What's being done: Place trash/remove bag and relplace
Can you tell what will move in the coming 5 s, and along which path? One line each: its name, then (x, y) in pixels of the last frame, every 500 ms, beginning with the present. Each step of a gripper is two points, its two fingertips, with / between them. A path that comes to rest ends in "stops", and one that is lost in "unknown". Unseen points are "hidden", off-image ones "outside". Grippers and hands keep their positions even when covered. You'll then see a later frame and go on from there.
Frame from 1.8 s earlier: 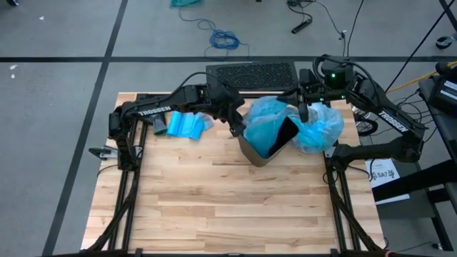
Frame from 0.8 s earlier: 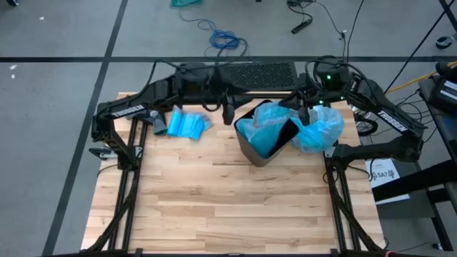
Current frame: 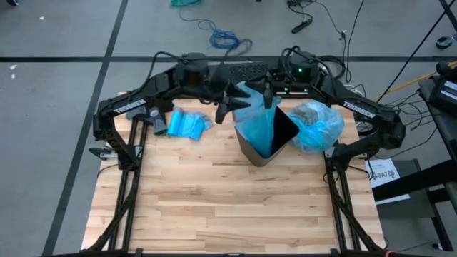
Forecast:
empty blue bin liner: (257, 119) (253, 123) (259, 125) (258, 127) (261, 128) (264, 128) (259, 133) (255, 137) stops
robot's left gripper: (250, 96)/(250, 104) (242, 105)/(242, 106) (245, 125)/(245, 125) (247, 128)/(247, 128) (246, 128)/(246, 128) (240, 129)/(240, 129) (227, 133)/(227, 133) (217, 128)/(217, 128) (211, 132)/(211, 132) (213, 103)/(213, 103) (208, 107)/(208, 108)
robot's right gripper: (245, 84)/(245, 84) (251, 92)/(251, 91) (264, 92)/(266, 87) (270, 111)/(270, 105) (277, 119)/(277, 115) (289, 141)/(289, 141) (289, 173)/(289, 173) (282, 178)/(282, 178) (279, 179)/(279, 179) (281, 175)/(281, 175) (283, 166)/(283, 165)

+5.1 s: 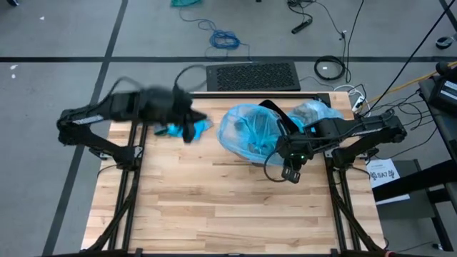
empty blue bin liner: (254, 134) (254, 134) (255, 135) (256, 136) (256, 137) (257, 137) (261, 134) (269, 129) (271, 124) (266, 122) (265, 124)
robot's left gripper: (207, 115)/(207, 115) (213, 138)/(213, 138) (216, 125)/(216, 125) (224, 100)/(224, 100) (233, 74)/(233, 74) (225, 82)/(225, 82) (234, 94)/(234, 94) (239, 104)/(239, 104) (236, 100)/(236, 100) (252, 112)/(252, 113) (255, 138)/(255, 139)
robot's right gripper: (284, 167)/(285, 165) (281, 175)/(283, 166) (283, 158)/(287, 152) (284, 129)/(290, 126) (283, 113)/(289, 112) (270, 128)/(275, 127) (277, 118)/(277, 118) (293, 110)/(293, 110) (284, 103)/(284, 103) (273, 95)/(273, 95) (274, 96)/(274, 96)

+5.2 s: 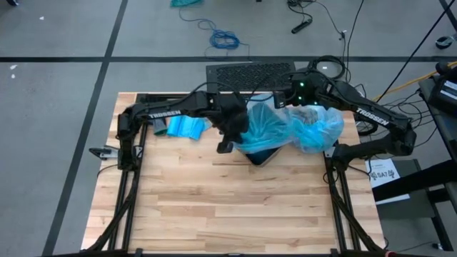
small grey trash bin: (265, 135) (259, 141) stops
empty blue bin liner: (264, 126) (263, 134) (263, 137) (263, 141) (264, 141) (262, 141) (262, 141) (260, 141) stops
robot's left gripper: (241, 143)/(241, 143) (239, 145)/(239, 145) (239, 143)/(239, 143) (238, 140)/(238, 140) (238, 140)/(238, 140) (239, 141)/(239, 141) (239, 141)/(239, 141) (239, 140)/(239, 140) (230, 137)/(230, 137) (215, 145)/(215, 145) (209, 155)/(209, 155)
robot's right gripper: (277, 96)/(277, 96) (287, 118)/(287, 118) (287, 141)/(287, 141) (292, 148)/(293, 148) (293, 153)/(300, 149) (299, 145)/(304, 142) (281, 149)/(281, 143) (267, 168)/(269, 162) (263, 168)/(264, 162) (264, 170)/(266, 165) (258, 170)/(260, 165)

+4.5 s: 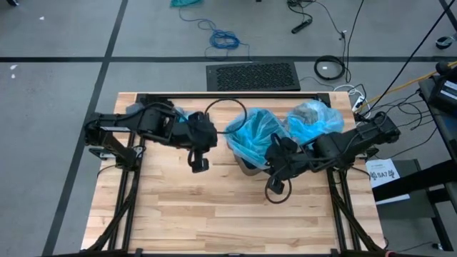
small grey trash bin: (258, 143) (258, 143) (258, 143) (256, 146) (244, 154) (232, 161) stops
empty blue bin liner: (257, 139) (257, 140) (257, 140) (255, 144) (244, 153) (231, 160) stops
robot's left gripper: (215, 145)/(215, 145) (209, 155)/(209, 155) (208, 159)/(208, 159) (208, 157)/(208, 158) (207, 162)/(207, 162) (208, 163)/(208, 163) (208, 161)/(208, 161) (203, 159)/(203, 160) (193, 169)/(193, 170) (193, 175)/(193, 176) (193, 180)/(193, 180)
robot's right gripper: (264, 170)/(266, 165) (258, 170)/(260, 165) (247, 170)/(247, 170) (244, 185)/(244, 185) (247, 195)/(247, 195) (248, 196)/(248, 196) (247, 202)/(248, 196) (253, 200)/(255, 193) (282, 192)/(282, 189) (282, 188)/(282, 188) (276, 183)/(276, 183)

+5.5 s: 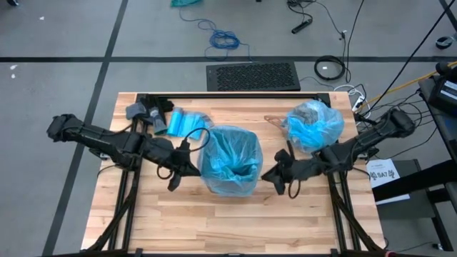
small grey trash bin: (231, 161) (236, 160) (239, 161) (240, 163) (240, 163) (239, 164) (238, 165) (235, 167) (232, 168) stops
empty blue bin liner: (230, 161) (235, 160) (239, 161) (240, 163) (240, 163) (239, 164) (238, 165) (235, 167) (232, 168) stops
robot's left gripper: (201, 175)/(200, 175) (206, 178)/(206, 179) (213, 183)/(213, 183) (209, 183)/(209, 183) (204, 164)/(204, 164) (205, 154)/(205, 154) (209, 149)/(209, 149) (212, 163)/(212, 163) (209, 151)/(209, 151) (191, 153)/(191, 154) (185, 167)/(185, 168)
robot's right gripper: (262, 179)/(262, 179) (258, 170)/(258, 170) (260, 170)/(260, 170) (266, 174)/(266, 174) (269, 164)/(269, 164) (272, 152)/(272, 152) (261, 149)/(261, 149) (257, 161)/(257, 161) (264, 156)/(264, 156) (269, 160)/(269, 160) (271, 191)/(271, 191)

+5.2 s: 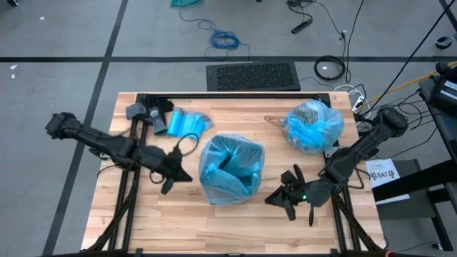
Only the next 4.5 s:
small grey trash bin: (231, 169) (234, 169) (241, 153) (241, 139) stops
empty blue bin liner: (231, 169) (234, 169) (241, 152) (241, 138) stops
robot's left gripper: (192, 179)/(191, 180) (209, 194)/(209, 194) (224, 177)/(224, 177) (223, 167)/(223, 168) (214, 165)/(214, 166) (204, 154)/(204, 154) (191, 154)/(191, 154) (186, 156)/(186, 156) (185, 163)/(185, 163) (183, 160)/(183, 160)
robot's right gripper: (266, 200)/(266, 200) (251, 205)/(251, 205) (256, 179)/(256, 179) (256, 164)/(256, 164) (261, 176)/(261, 176) (273, 189)/(273, 189) (278, 192)/(278, 192) (277, 174)/(277, 174) (277, 164)/(277, 164) (289, 147)/(289, 147)

